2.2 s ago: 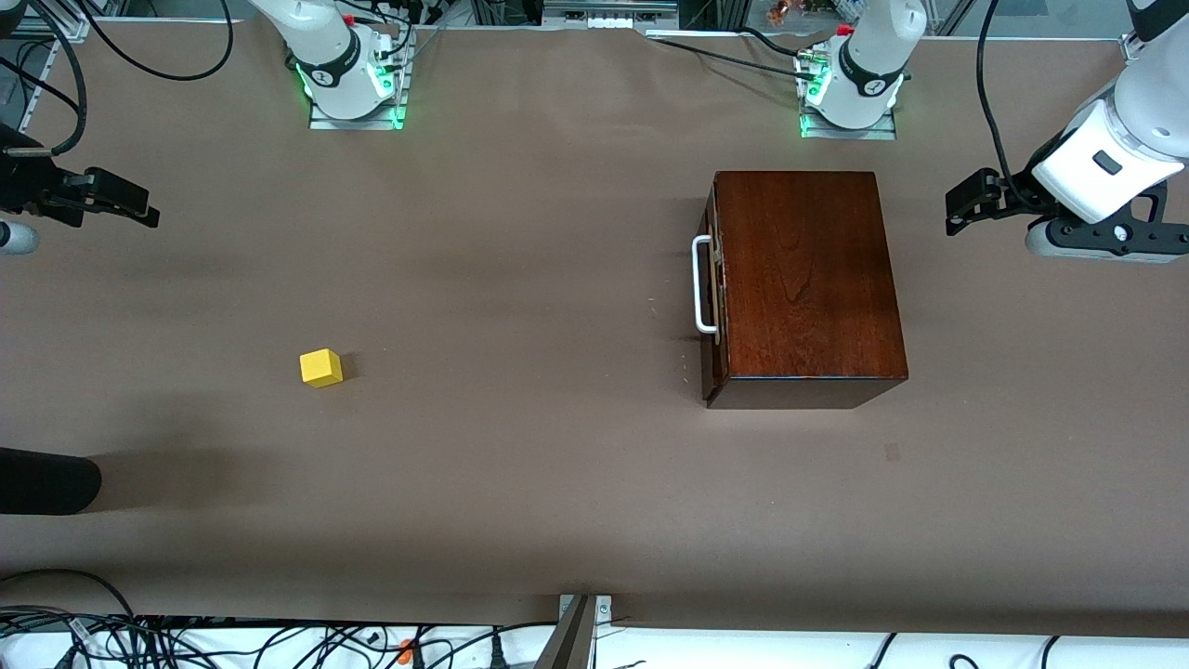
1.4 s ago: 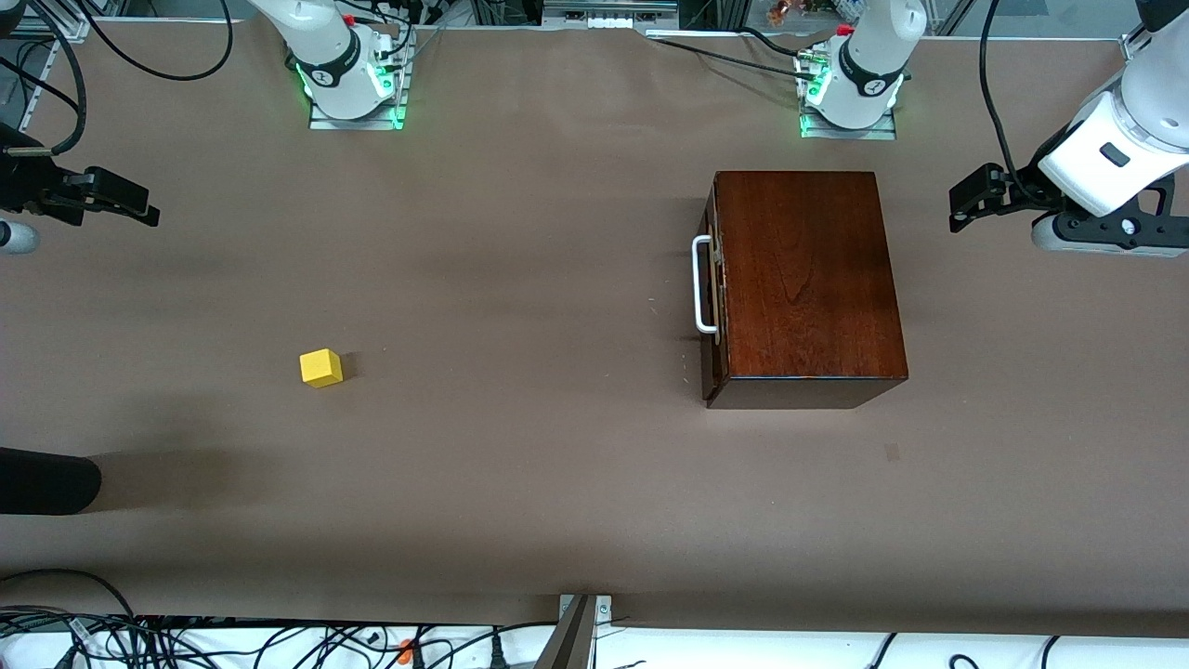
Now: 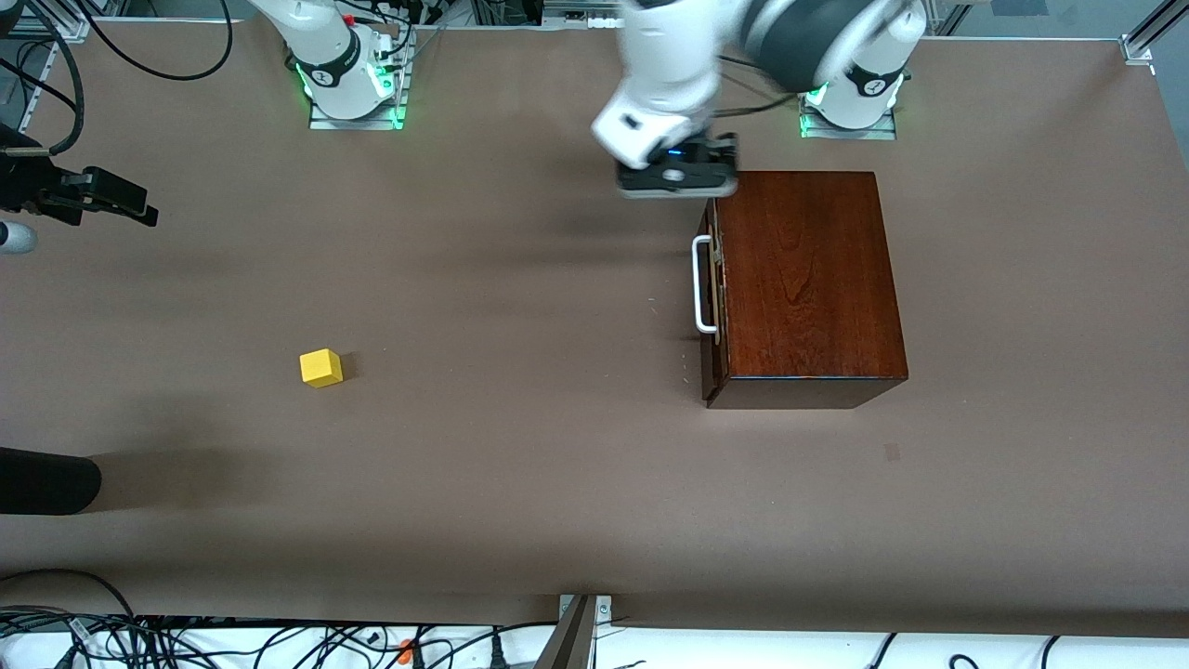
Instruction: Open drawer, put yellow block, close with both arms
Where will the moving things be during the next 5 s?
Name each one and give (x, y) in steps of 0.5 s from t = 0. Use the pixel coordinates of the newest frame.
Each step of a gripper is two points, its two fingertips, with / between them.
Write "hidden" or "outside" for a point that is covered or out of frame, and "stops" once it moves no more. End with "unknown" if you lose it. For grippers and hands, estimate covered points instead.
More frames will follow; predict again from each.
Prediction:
wooden drawer with white handle: (791, 288) (791, 288) (791, 288) (791, 288) (791, 288) (783, 288) (758, 288) (736, 288) (706, 288) (688, 288) (686, 288)
robot's left gripper: (646, 190)/(711, 187) (628, 217)/(684, 220) (645, 260)/(698, 264) (651, 268)/(702, 271) (652, 278)/(702, 278) (645, 280)/(696, 279) (611, 276)/(661, 277) (597, 277)/(646, 277) (557, 274)/(607, 276) (540, 277)/(591, 278) (548, 267)/(606, 266)

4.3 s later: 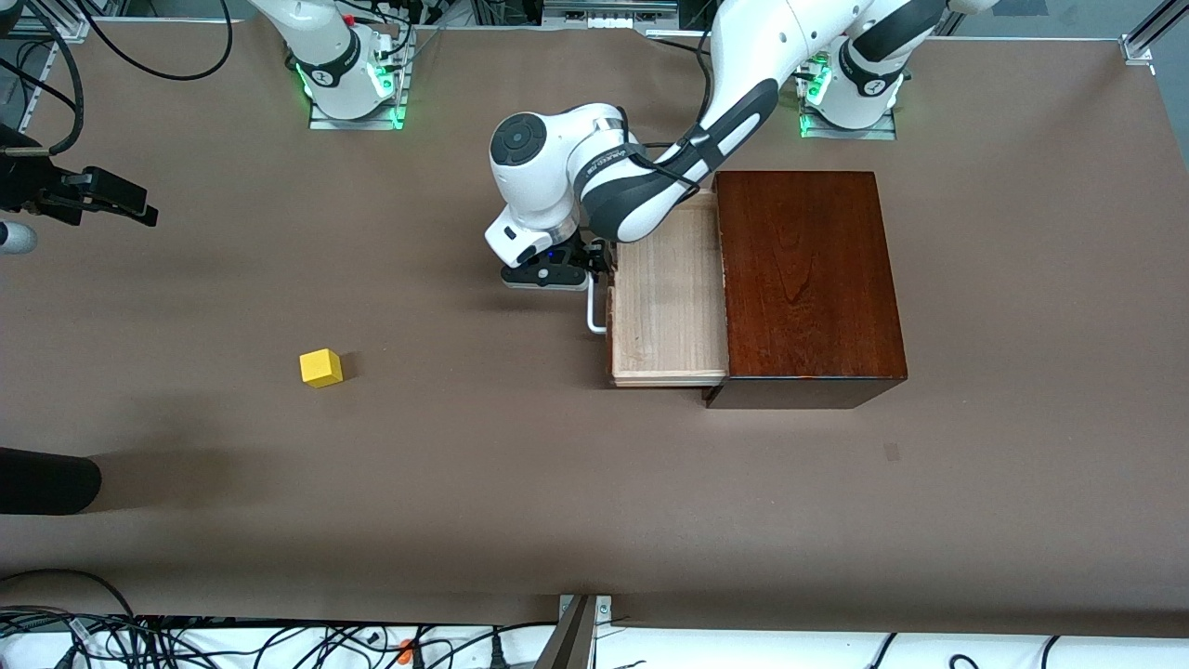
yellow block: (321, 368) (321, 368) (321, 368) (321, 368) (321, 368) (321, 368) (321, 369) (324, 371) (334, 361) (436, 326) (534, 278)
robot's left gripper: (544, 277)/(594, 278) (536, 275)/(589, 275) (614, 274)/(679, 270) (738, 303)/(806, 296) (897, 263)/(971, 269) (972, 230)/(1047, 239) (961, 230)/(1036, 240) stops
robot's right gripper: (82, 218)/(152, 219) (82, 218)/(152, 219) (84, 220)/(153, 221) (151, 287)/(216, 284) (228, 349)/(287, 342) (284, 365)/(335, 357) (298, 375)/(341, 365) (301, 380)/(330, 373) (318, 363)/(351, 362) (425, 321)/(454, 333) (521, 270)/(541, 295)

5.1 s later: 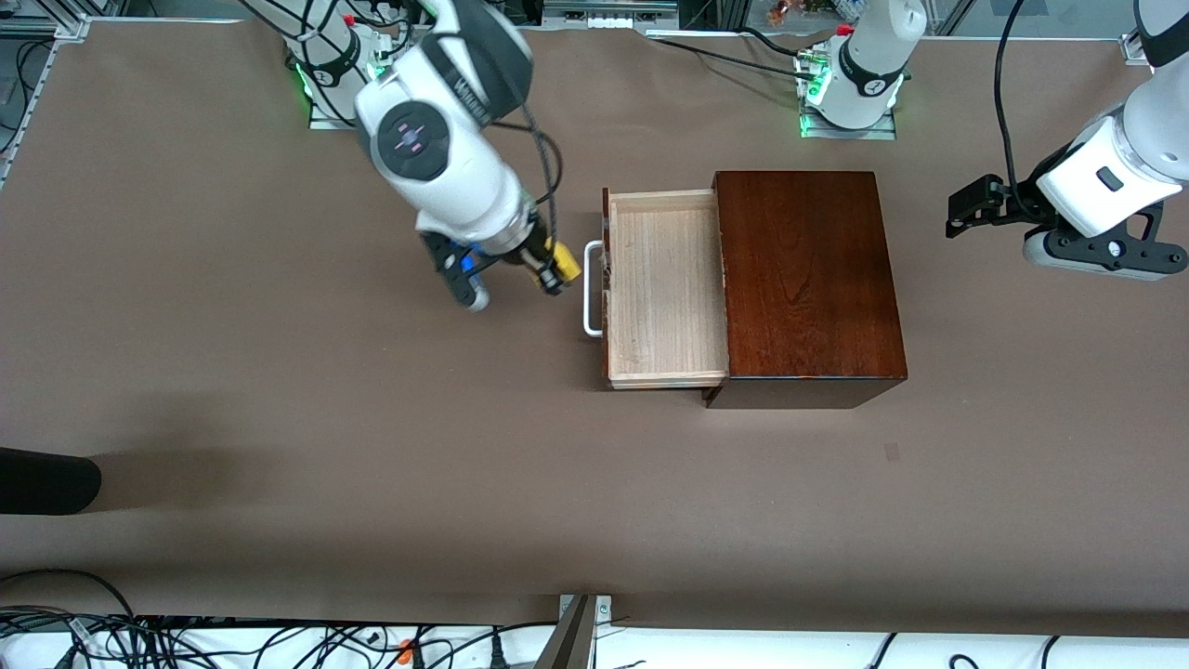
yellow block: (557, 266) (605, 252) (644, 245) (647, 259) stops
robot's left gripper: (955, 229)/(1030, 240) (955, 229)/(1030, 240) (955, 229)/(1030, 240) (956, 230)/(1031, 241) (956, 231)/(1031, 242) (943, 227)/(1020, 241) (798, 201)/(867, 233) (637, 169)/(674, 223) (592, 178)/(592, 234) (590, 209)/(582, 263) (580, 233)/(569, 282)
robot's right gripper: (543, 255)/(560, 283) (616, 219)/(624, 249) (645, 232)/(649, 261) (648, 243)/(651, 272) (637, 236)/(640, 286) (571, 246)/(584, 302) (429, 290)/(463, 341) (264, 301)/(315, 327) (144, 253)/(209, 257) (83, 226)/(153, 230) (87, 220)/(161, 222)

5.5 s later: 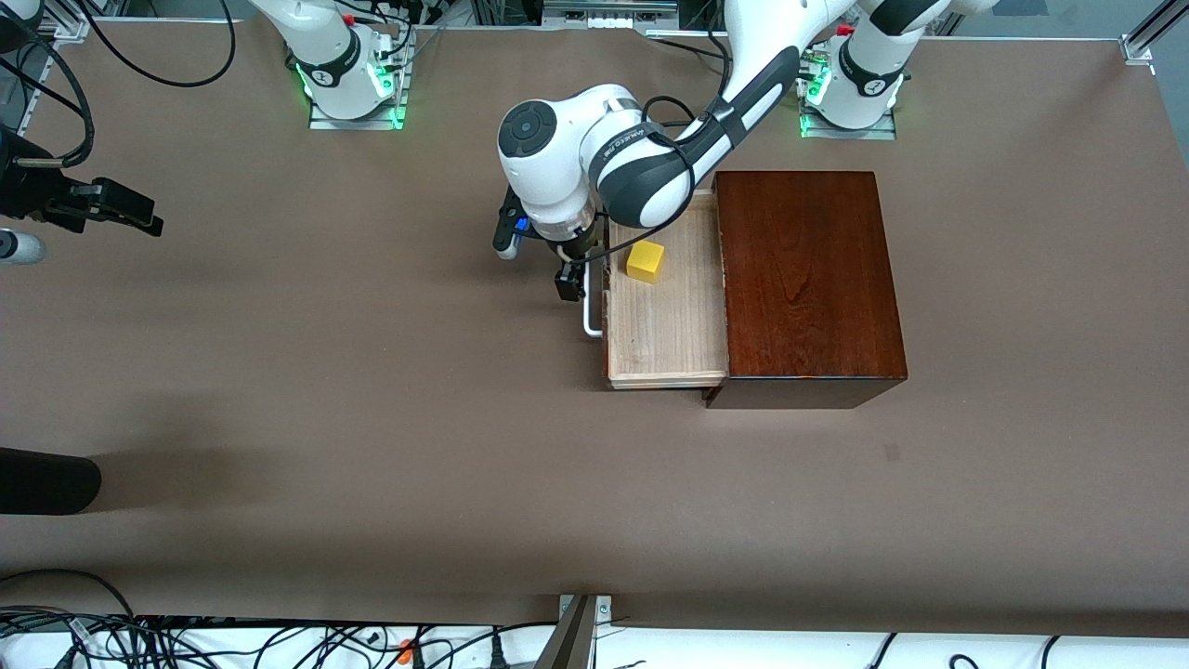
yellow block: (645, 260) (650, 258) (662, 257) (692, 260) hidden hidden hidden hidden hidden hidden hidden
wooden drawer with white handle: (684, 288) (689, 288) (700, 288) (736, 288) (757, 288) (778, 288) (791, 288) stops
robot's left gripper: (592, 249)/(581, 297) (604, 246)/(595, 295) (618, 242)/(612, 293) (652, 246)/(651, 298) (677, 245)/(679, 298) (699, 245)/(705, 297) (710, 248)/(718, 300) (642, 218)/(668, 259) (627, 204)/(684, 224) (756, 216)/(835, 219) (870, 197)/(952, 199)

